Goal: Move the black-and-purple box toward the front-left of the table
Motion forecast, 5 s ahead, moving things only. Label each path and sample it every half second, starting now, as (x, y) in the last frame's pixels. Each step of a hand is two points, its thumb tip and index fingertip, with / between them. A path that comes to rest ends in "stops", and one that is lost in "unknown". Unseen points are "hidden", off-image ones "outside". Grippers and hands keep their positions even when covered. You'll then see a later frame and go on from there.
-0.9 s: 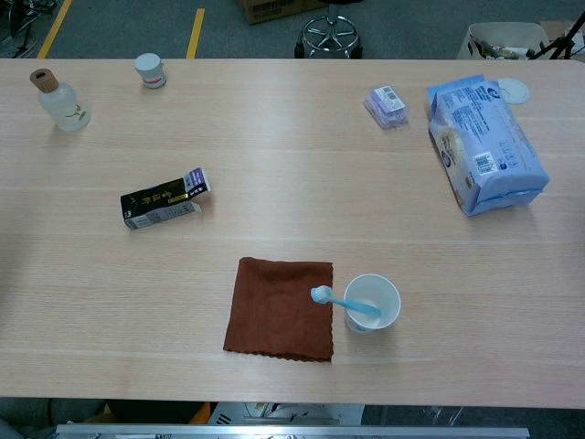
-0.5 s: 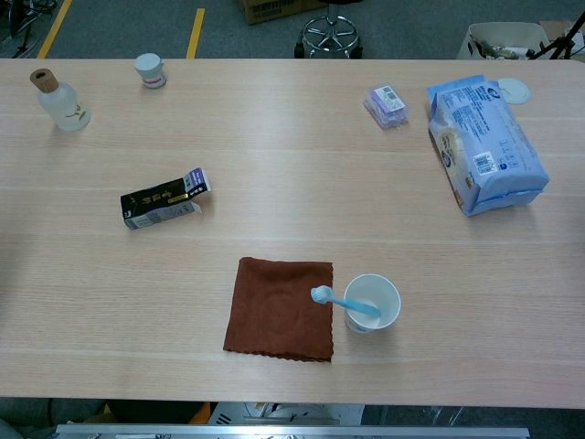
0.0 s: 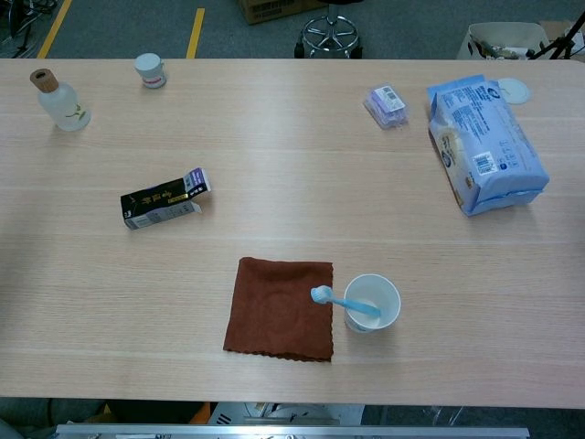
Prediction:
robot hand: outside (21, 221)/(37, 166) (66, 227)/(86, 166) (96, 228)/(116, 168) (107, 233)/(130, 175) (119, 237)/(142, 178) (129, 232)/(148, 175) (133, 225)/(151, 169) (130, 217)/(144, 161) (130, 217)/(146, 170) (131, 218)/(144, 179)

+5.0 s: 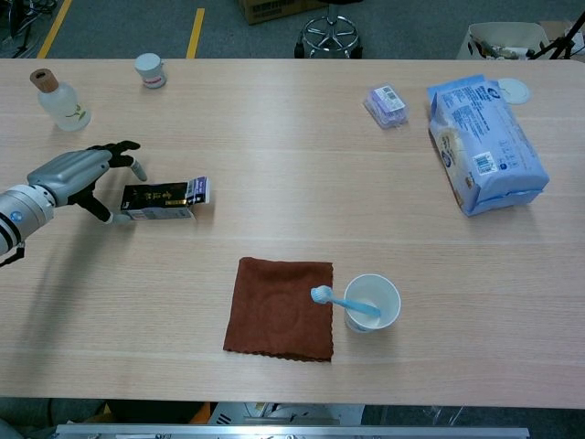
black-and-purple box: (165, 199) (165, 199) (165, 202) (155, 200) (131, 185) (91, 152) (78, 152) (96, 198) (105, 223) stops
small black bottle with red cap: hidden hidden hidden hidden hidden (129, 163) (161, 156) stops
robot hand: (131, 218)/(144, 179) (131, 218)/(143, 184) (135, 217)/(146, 186) (124, 213)/(136, 182) (97, 194)/(114, 163) (53, 155)/(76, 128) (33, 150)/(60, 122) (53, 200)/(74, 163) (54, 220)/(73, 172) (16, 174)/(25, 123) outside

